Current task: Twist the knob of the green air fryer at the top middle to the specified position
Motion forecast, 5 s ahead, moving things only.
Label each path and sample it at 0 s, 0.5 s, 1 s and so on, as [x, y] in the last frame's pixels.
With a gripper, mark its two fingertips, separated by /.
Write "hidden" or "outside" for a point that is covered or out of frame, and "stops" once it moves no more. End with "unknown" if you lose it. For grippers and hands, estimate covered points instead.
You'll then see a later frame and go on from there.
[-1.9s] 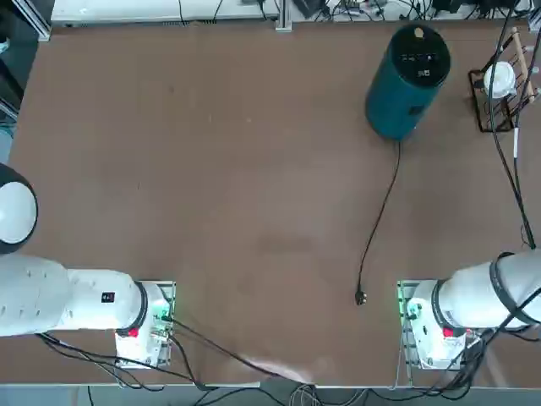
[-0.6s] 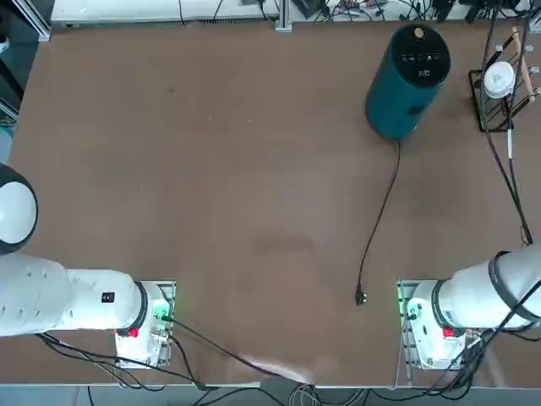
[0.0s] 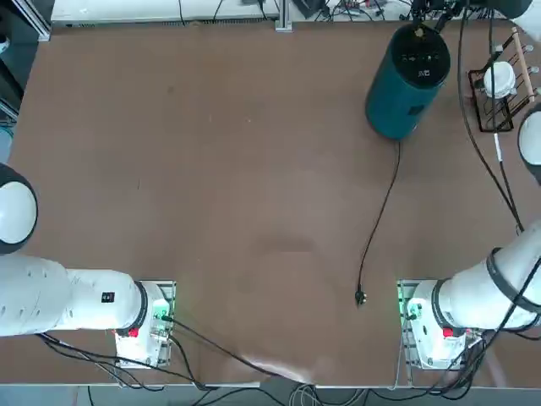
right gripper: [415, 27]/[436, 32] [409, 28]/[431, 35] [408, 28]/[429, 35] [409, 29]/[427, 35] [413, 29]/[424, 35] stops

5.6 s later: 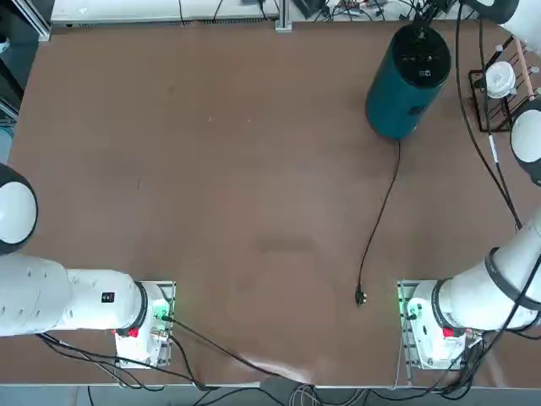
right gripper: [417, 29]/[420, 36] [417, 29]/[420, 36] [418, 29]/[419, 36] [419, 29]/[418, 36] [420, 30]/[417, 36] [422, 30]/[416, 35] [422, 31]/[416, 34] [423, 32]/[416, 33] [425, 32]/[415, 31] [426, 33]/[415, 29] [429, 21]/[420, 14]

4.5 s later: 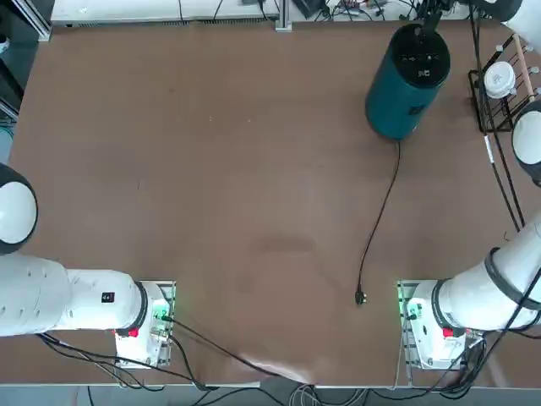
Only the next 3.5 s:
right gripper: [426, 33]/[415, 29] [429, 21]/[420, 14] [435, 13]/[425, 13] [441, 8]/[431, 7] outside outside outside outside

